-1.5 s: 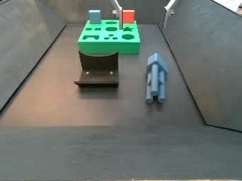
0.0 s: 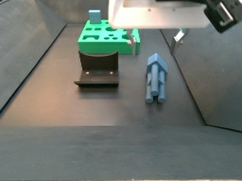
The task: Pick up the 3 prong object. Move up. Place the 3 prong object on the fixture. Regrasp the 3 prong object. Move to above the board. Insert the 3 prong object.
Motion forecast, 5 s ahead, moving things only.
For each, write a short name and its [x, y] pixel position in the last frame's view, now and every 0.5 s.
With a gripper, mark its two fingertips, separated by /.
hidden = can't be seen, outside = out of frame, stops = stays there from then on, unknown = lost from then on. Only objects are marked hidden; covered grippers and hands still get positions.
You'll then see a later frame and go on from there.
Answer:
blue three-prong object: [156, 77] [156, 77] [156, 77] [156, 77] [158, 77] [160, 77] [161, 74] [163, 71] [165, 63] [169, 47] [174, 27]
gripper: [137, 55]/[169, 55] [144, 63]/[176, 64] [146, 75]/[175, 77] [146, 84]/[173, 88] [145, 86]/[173, 90] [152, 87]/[165, 89] [152, 87]/[165, 89] [153, 85]/[165, 87] [155, 73]/[169, 75] [158, 59]/[173, 61] [163, 38]/[180, 40]

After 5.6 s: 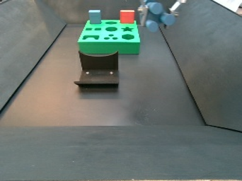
blue three-prong object: [157, 14] [139, 12] [124, 11] [110, 11] [96, 11] [96, 10] [99, 36] [99, 53] stops
gripper: [146, 25]/[161, 27] [129, 23]/[143, 25] [116, 23]/[130, 25] [103, 19]/[117, 21] [89, 17]/[103, 18] [90, 17]/[104, 18] [91, 42]/[104, 41] [91, 62]/[103, 62] [82, 56]/[109, 55] [77, 34]/[107, 34] [75, 13]/[106, 12]

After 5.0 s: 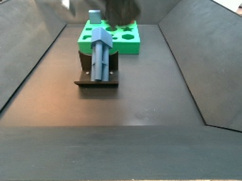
gripper: [75, 13]/[106, 12] outside outside outside outside outside outside outside stops

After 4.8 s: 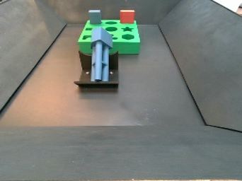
blue three-prong object: [101, 54] [101, 54] [101, 54] [101, 54] [101, 54] [98, 50] [94, 34] [90, 14] hidden hidden hidden
gripper: outside outside outside [84, 17]/[114, 15] [85, 38]/[113, 35] [93, 48]/[105, 47] [89, 30]/[102, 30] [85, 6]/[98, 7] outside outside outside

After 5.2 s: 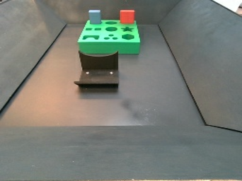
blue three-prong object: hidden hidden hidden hidden hidden hidden [116, 1] [115, 1] [116, 3] [115, 5] [113, 9]

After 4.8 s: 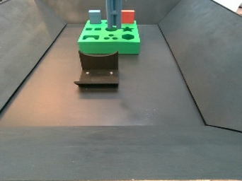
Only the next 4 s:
blue three-prong object: [114, 8] [112, 11] [110, 14] [110, 17] [109, 19] [110, 19] [111, 21] [112, 24] [111, 29]
gripper: outside outside [108, 0]/[114, 4] [108, 3]/[114, 7] [108, 4]/[113, 8] [109, 5]/[115, 9] [110, 8]/[116, 11] [111, 12]/[117, 16] [110, 19]/[115, 23]

